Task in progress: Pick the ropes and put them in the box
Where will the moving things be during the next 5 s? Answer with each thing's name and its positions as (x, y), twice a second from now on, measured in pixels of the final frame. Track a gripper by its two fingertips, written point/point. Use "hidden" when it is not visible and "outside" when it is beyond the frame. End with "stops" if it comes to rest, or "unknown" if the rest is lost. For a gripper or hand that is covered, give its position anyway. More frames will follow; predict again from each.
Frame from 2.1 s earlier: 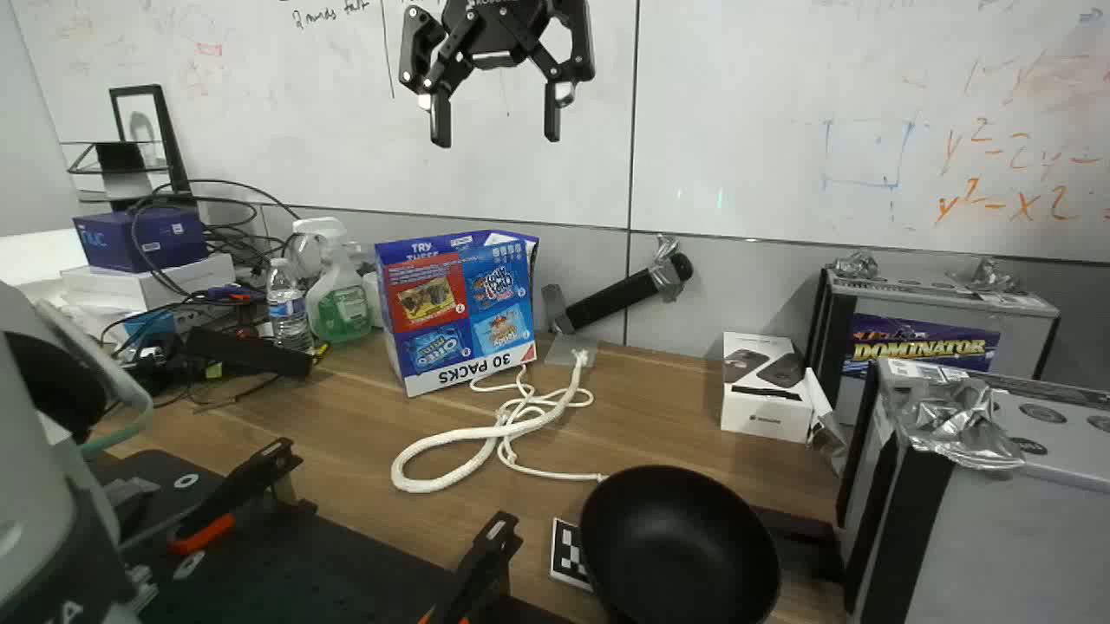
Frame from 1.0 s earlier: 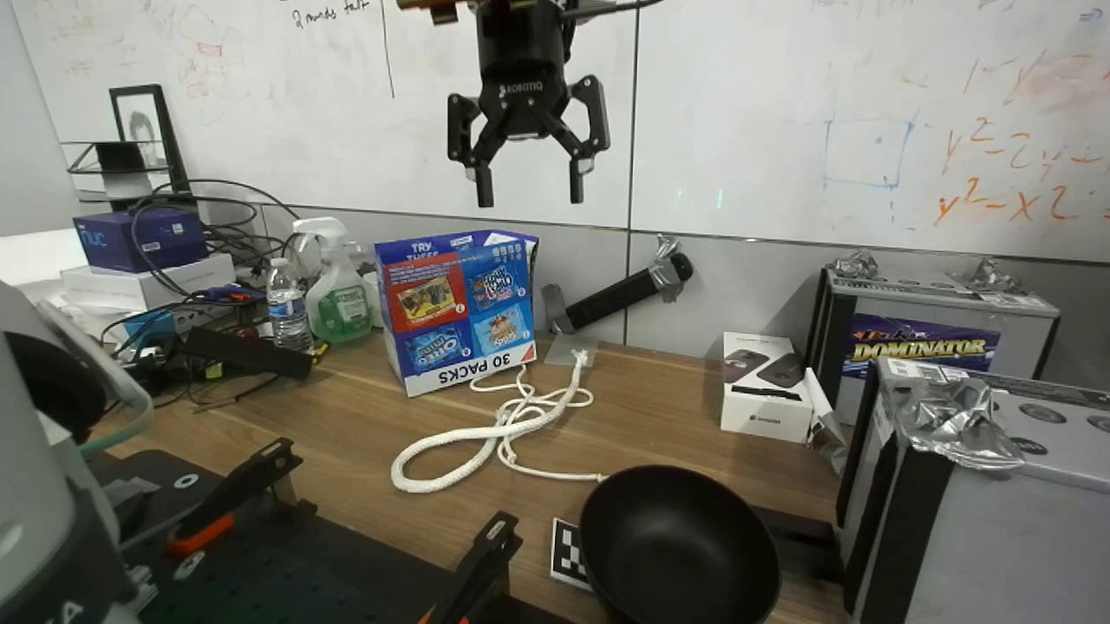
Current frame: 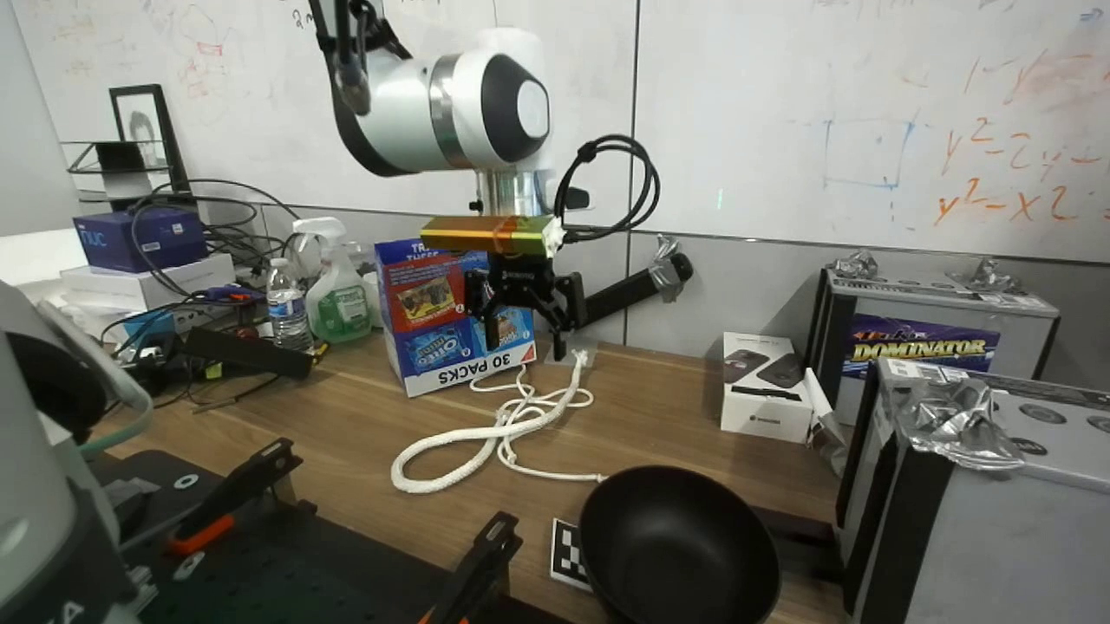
thick white rope: (487, 433) (487, 433) (487, 433) (487, 433) (487, 434) (487, 435) (486, 435) (485, 435) (484, 434) (483, 429) (496, 407)
gripper: (558, 356)/(495, 349) (550, 380)/(493, 371) (542, 403)/(487, 394) (540, 418)/(485, 408) (539, 425)/(484, 415) (537, 431)/(482, 420) (533, 434)/(479, 422) (531, 436)/(477, 425) (525, 436)/(486, 427) (507, 431)/(498, 429) (519, 416)/(512, 414)

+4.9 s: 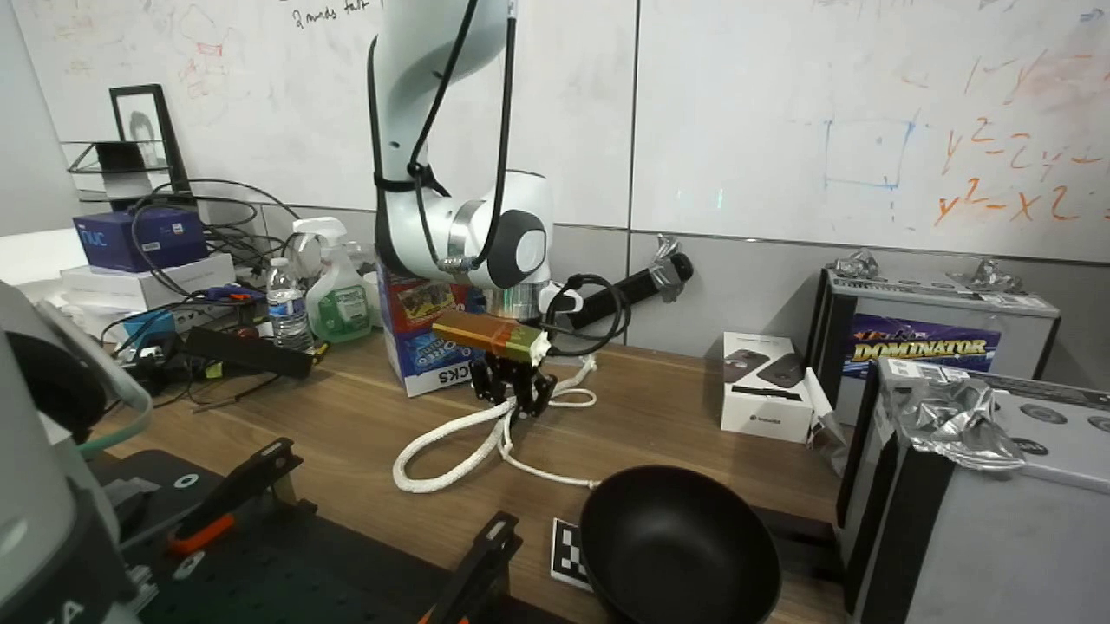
thick white rope: (487, 426) (522, 355) (522, 215) (496, 105) (470, 62) (452, 49) (439, 78) (421, 104) (423, 129) (436, 158) (449, 188)
thin white rope: (536, 418) (544, 374) (550, 277) (527, 177) (501, 133) (474, 116) (469, 150) (443, 169) (447, 190) (455, 211) (463, 232)
gripper: (512, 429)/(505, 426) (538, 340)/(530, 338) (538, 197)/(530, 197) (506, 85)/(499, 86) (479, 41)/(472, 43) (463, 24)/(455, 27) (454, 57)/(446, 59) (433, 86)/(426, 88) (437, 115)/(430, 116) (451, 152)/(445, 153) (463, 179)/(457, 179)

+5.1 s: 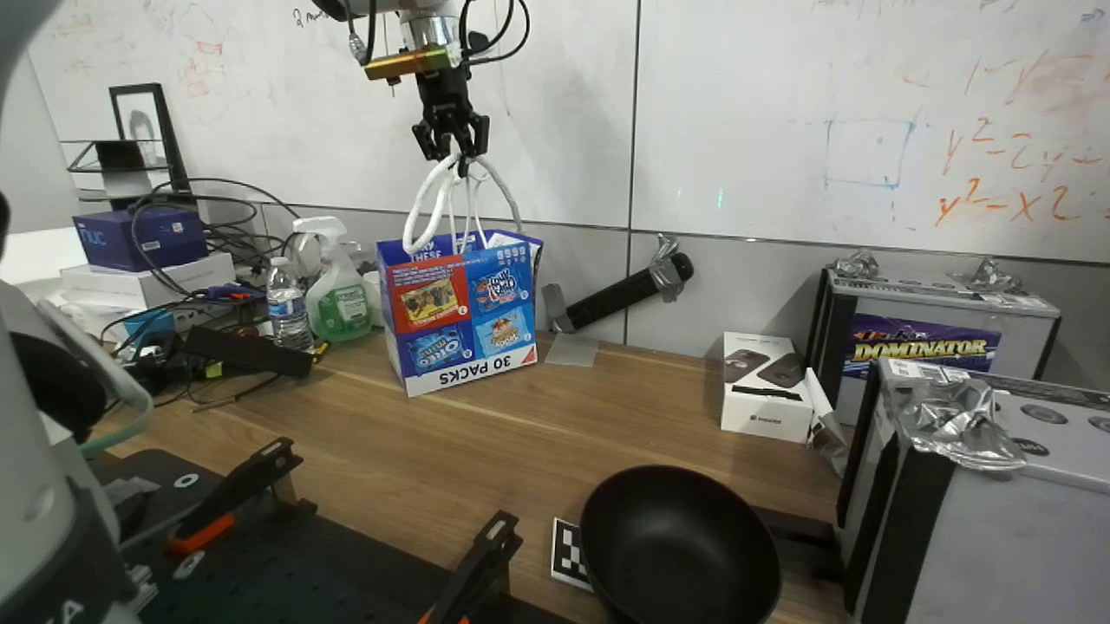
thick white rope: (453, 196) (453, 209) (447, 231) (436, 247) (425, 261) (421, 271) (426, 281) (432, 291) stops
thin white rope: (465, 237) (463, 250) (457, 268) hidden hidden hidden hidden hidden hidden hidden hidden
gripper: (465, 181)/(459, 182) (465, 192)/(459, 192) (456, 215)/(450, 215) (433, 244)/(428, 243) (402, 265)/(396, 264) (390, 282)/(385, 280) (392, 295)/(385, 293) (418, 279)/(387, 273) (449, 218)/(405, 222) (462, 175)/(418, 191) (459, 102)/(404, 130)

